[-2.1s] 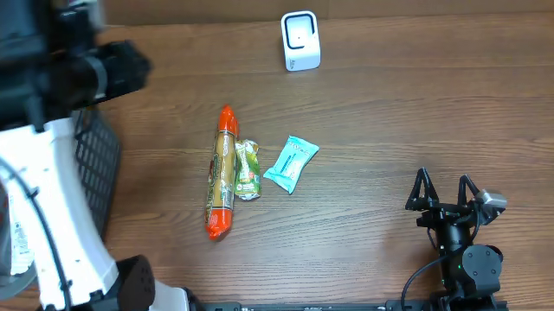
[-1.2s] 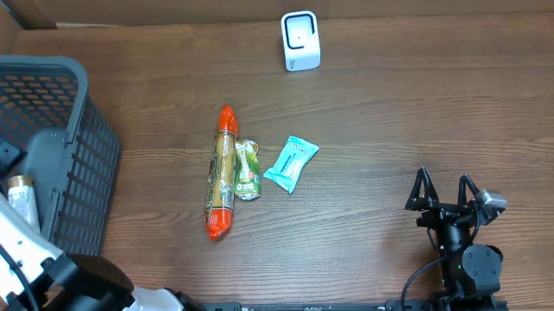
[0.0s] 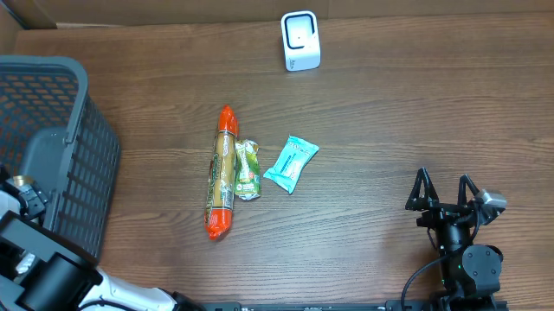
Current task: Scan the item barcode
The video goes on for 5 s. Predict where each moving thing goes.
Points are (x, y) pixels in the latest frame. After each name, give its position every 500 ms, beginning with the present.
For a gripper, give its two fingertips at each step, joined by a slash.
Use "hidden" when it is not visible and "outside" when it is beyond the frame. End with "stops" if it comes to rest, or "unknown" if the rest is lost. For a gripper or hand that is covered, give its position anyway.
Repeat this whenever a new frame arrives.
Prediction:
white tube with gold cap: (24, 226) (37, 187) (50, 147) (40, 92) (125, 71) (227, 100) (313, 143) (345, 168) stops
grey plastic basket: (42, 175) (42, 173) (43, 172) (47, 168) (53, 164) stops
robot's left gripper: (1, 225)/(37, 206) (26, 211)/(27, 210) (61, 163)/(61, 163) (28, 77)/(28, 77) (143, 57)/(143, 57) (220, 82)/(220, 82) (318, 133)/(318, 133) (320, 143)/(353, 145) (242, 116)/(280, 117) (179, 124)/(220, 129) (116, 133)/(158, 129)

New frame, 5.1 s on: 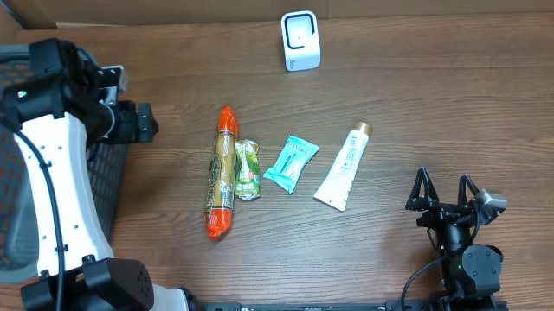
robot's left gripper: (110, 132)/(152, 128) (102, 133)/(143, 128) (121, 121)/(167, 117) (98, 128)/(155, 124) (88, 129)/(145, 120) (81, 129)/(137, 121) stops
robot's right gripper: (417, 171)/(458, 176) (417, 171)/(458, 176) (417, 171)/(458, 176) (417, 171)/(458, 176) (417, 171)/(458, 176) (417, 171)/(458, 176) (417, 171)/(458, 176) (417, 171)/(458, 176) (417, 171)/(458, 176) (408, 172)/(447, 171) (399, 170)/(439, 166)

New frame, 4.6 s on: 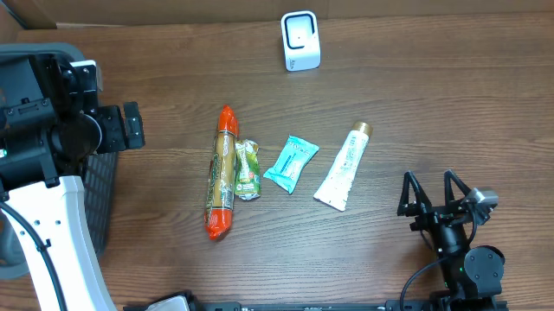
white tube with gold cap: (345, 168) (345, 168) (345, 168) (345, 168) (345, 168) (345, 168) (353, 165) (358, 163) (354, 163) (348, 166) (346, 147)
robot's right gripper: (403, 174)/(442, 171) (402, 160)/(443, 158) (376, 130)/(416, 134) (345, 150)/(371, 160) (337, 165)/(359, 171) (342, 169)/(348, 171) (352, 165)/(353, 165) (350, 172)/(367, 168) (345, 174)/(358, 175) (343, 176)/(346, 176) (340, 158)/(341, 157)

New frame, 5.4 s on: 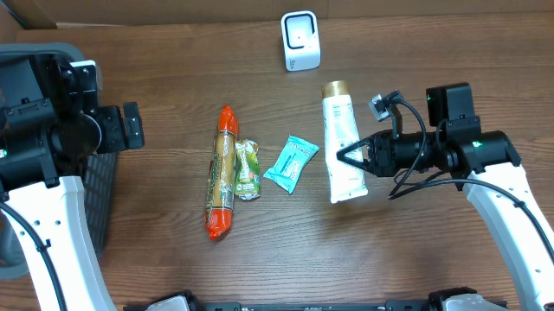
white tube with gold cap: (343, 143) (357, 69) (347, 52) (336, 36) (326, 26) (319, 40) (343, 66) (403, 103) (432, 147) (440, 146) (452, 160)
robot's right gripper: (338, 156)/(339, 156) (349, 77)/(351, 77) (330, 40)/(332, 38) (340, 35)/(341, 33) (331, 37)/(332, 35) (329, 44)/(330, 42) (328, 71)/(330, 69) (397, 127)/(399, 127) (427, 158)/(429, 158) (435, 154)/(437, 155) (430, 160)/(449, 174)

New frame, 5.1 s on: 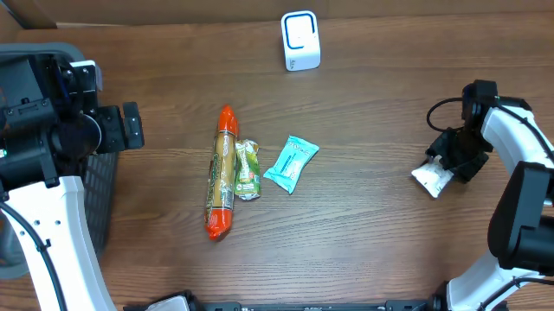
teal wipes packet: (291, 164) (291, 164) (291, 164) (291, 164) (291, 164) (293, 166) (296, 167) (314, 173) (319, 172) stops
robot's right gripper: (428, 163)/(450, 179) (388, 140)/(417, 153) (312, 147)/(343, 152) (281, 153)/(315, 156) (276, 149)/(313, 143) (286, 155)/(306, 136) (286, 154)/(298, 137) (303, 150)/(303, 150) (318, 122)/(329, 120) (319, 131)/(344, 132) (314, 174)/(337, 178)

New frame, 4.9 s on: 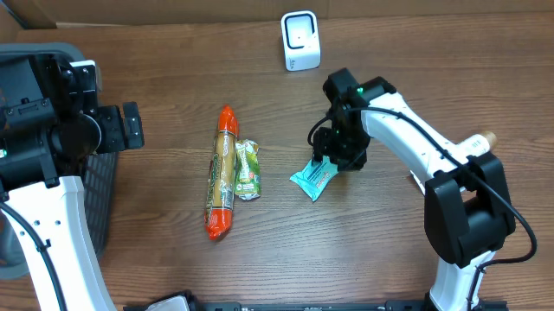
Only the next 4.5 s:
teal wipes packet: (320, 172) (318, 171) (315, 169) (312, 165) (308, 161) (306, 160) (314, 162) (354, 167) (366, 164) (340, 178)
robot's right gripper: (313, 169)/(336, 173) (332, 195)/(351, 198) (327, 165)/(344, 165) (324, 182)/(347, 185) (307, 172)/(327, 177) (308, 174)/(315, 176) (321, 174)/(321, 174) (369, 174)/(369, 174) (391, 185)/(391, 185) (347, 200)/(352, 197)

